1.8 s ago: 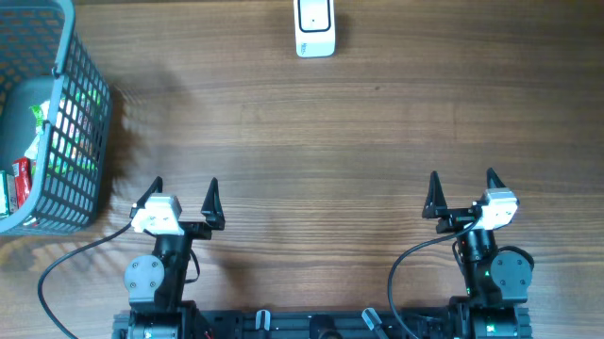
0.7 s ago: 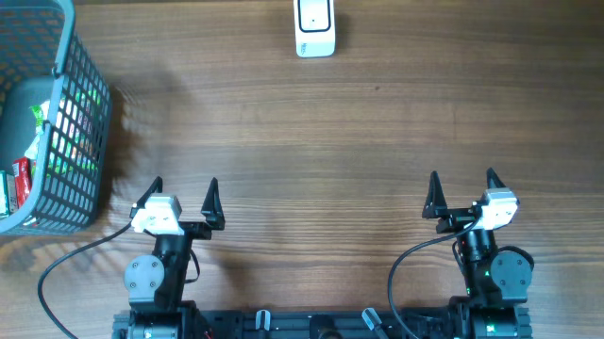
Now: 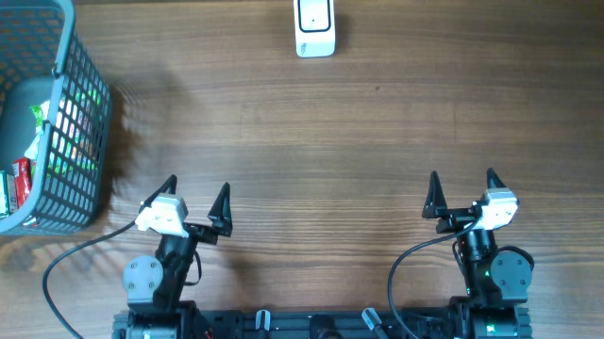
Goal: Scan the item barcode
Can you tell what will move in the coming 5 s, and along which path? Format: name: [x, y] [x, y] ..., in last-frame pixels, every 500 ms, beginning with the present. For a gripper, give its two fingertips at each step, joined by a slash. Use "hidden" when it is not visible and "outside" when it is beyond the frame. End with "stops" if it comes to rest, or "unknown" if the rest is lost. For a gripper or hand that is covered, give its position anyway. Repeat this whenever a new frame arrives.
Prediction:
robot's left gripper: [177, 176]/[224, 184] [123, 166]/[188, 172] [61, 64]/[133, 53] outside/[35, 68] outside [19, 138]/[57, 107] [41, 134]/[80, 110] [31, 128]/[72, 108] [25, 133]/[67, 114] [52, 134]/[94, 125] [57, 135]/[99, 125]

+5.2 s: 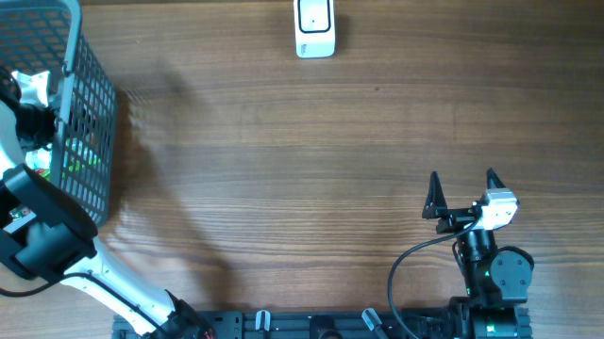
robot's left gripper: [61, 135]/[95, 125] [29, 111]/[62, 101] outside [114, 53]/[160, 42] [199, 109]/[252, 98] [253, 167]/[254, 167] [260, 235]/[260, 235] [308, 206]/[320, 208] [283, 156]/[326, 158] [210, 151]/[223, 146] [231, 204]/[234, 203]

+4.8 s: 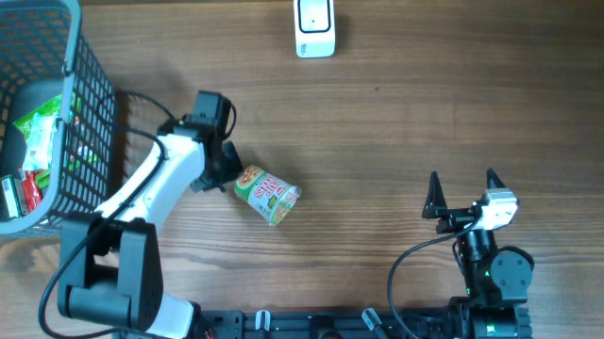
cup of instant noodles: [268, 195] [279, 189] [282, 173] [284, 157] [287, 141] [287, 141] [288, 141] [292, 142] [298, 141] [304, 140] [307, 139]
robot's left gripper: [219, 181]/[230, 177] [251, 213]/[259, 210] [283, 189]/[298, 184] [290, 166]/[312, 162] [264, 135]/[308, 137] [240, 121]/[240, 121] [255, 130]/[255, 130] [267, 160]/[267, 160] [311, 181]/[315, 180] [283, 136]/[326, 138] [264, 121]/[266, 121]

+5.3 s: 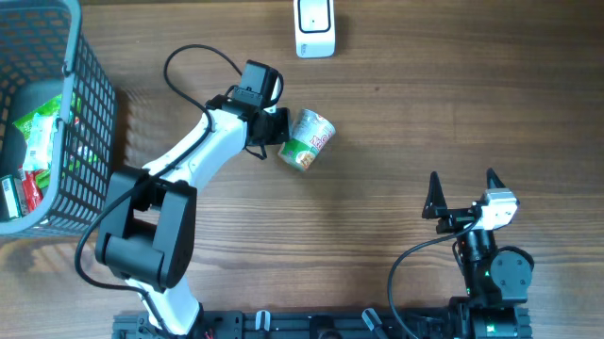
cup of instant noodles: [307, 139] [336, 155] [329, 150] [339, 155] [349, 163] [358, 167] [369, 172] hidden [349, 169] stops
robot's left gripper: [282, 131]/[284, 131] [315, 144]/[319, 144] [302, 134]/[311, 135] [314, 152]/[319, 153] [342, 160]/[352, 163] [350, 161]/[359, 164] [373, 182]/[385, 189] [377, 169]/[395, 179] [310, 114]/[348, 116] [218, 128]/[263, 112] outside/[31, 25]

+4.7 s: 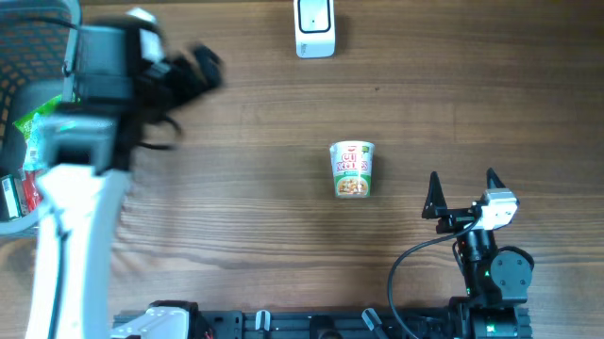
green plastic bag: [55, 139] [55, 139] [55, 139] [55, 139] [55, 139] [56, 137] [40, 119] [62, 86] [166, 98] [274, 150] [283, 155]
pale blue packet: [40, 142] [40, 142] [40, 142] [40, 142] [40, 142] [43, 141] [28, 122] [42, 89] [144, 97] [262, 144] [270, 151]
robot's left gripper: [154, 76]/[202, 49] outside [14, 147]/[56, 118] [29, 151]/[68, 125] [26, 156]/[62, 128] [41, 160]/[75, 133] [51, 140]/[54, 137] outside [181, 92]/[186, 90] [286, 161]/[290, 161] [263, 140]/[303, 130]

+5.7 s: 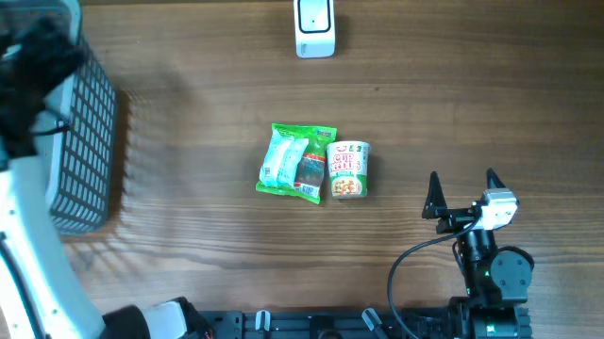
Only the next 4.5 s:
red snack bar: hidden hidden [33, 192] [35, 193] [40, 194] [45, 192] [47, 184] [52, 169] stops
small dark green box: hidden hidden [12, 197] [12, 197] hidden hidden hidden [21, 184] stops
robot's left gripper: [6, 81]/[59, 39] outside/[14, 138] outside/[27, 177] [2, 211]/[37, 174] [24, 207]/[48, 182] [30, 199]/[43, 185] [7, 172]/[20, 158] outside [16, 185]/[54, 153] [14, 190]/[51, 159]

